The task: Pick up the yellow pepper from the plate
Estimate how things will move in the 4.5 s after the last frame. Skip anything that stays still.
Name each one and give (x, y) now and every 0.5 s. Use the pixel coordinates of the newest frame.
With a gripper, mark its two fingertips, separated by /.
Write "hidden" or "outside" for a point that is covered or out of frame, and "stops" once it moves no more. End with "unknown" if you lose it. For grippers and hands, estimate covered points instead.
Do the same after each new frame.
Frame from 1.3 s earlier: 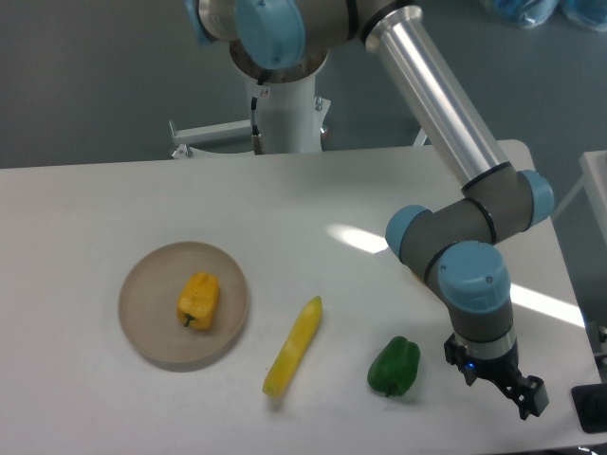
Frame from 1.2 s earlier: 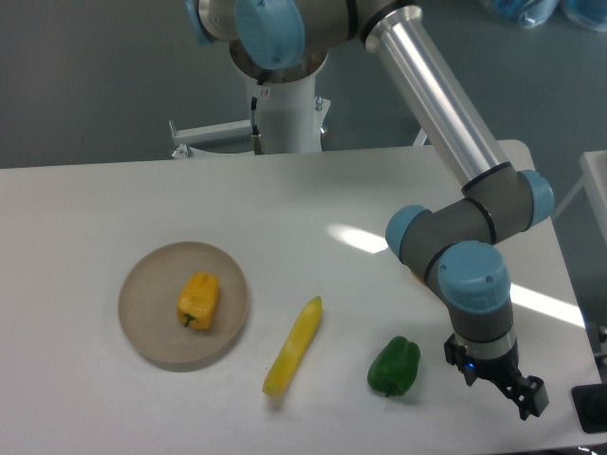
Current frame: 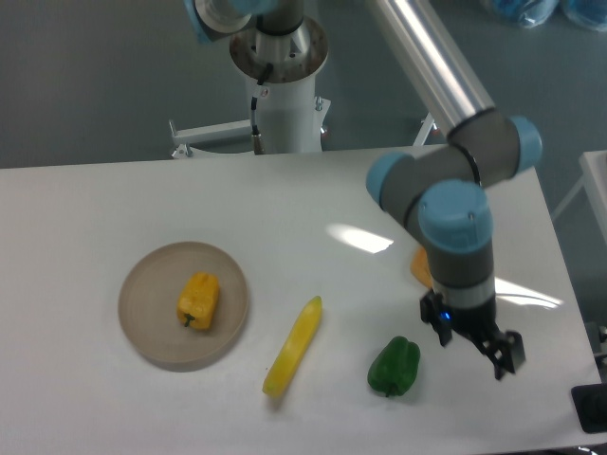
yellow pepper: (198, 300) (198, 300) (198, 300) (198, 300) (198, 300) (198, 300) (194, 302) (192, 305) (203, 309) (270, 303)
gripper: (501, 377)/(450, 346) (441, 312)/(389, 286) (321, 292)/(268, 276) (257, 293)/(207, 278) (229, 293)/(183, 275) (223, 299)/(178, 280) (217, 301)/(183, 287) (209, 300)/(190, 292) (211, 306)/(191, 298) (297, 298)/(276, 290)

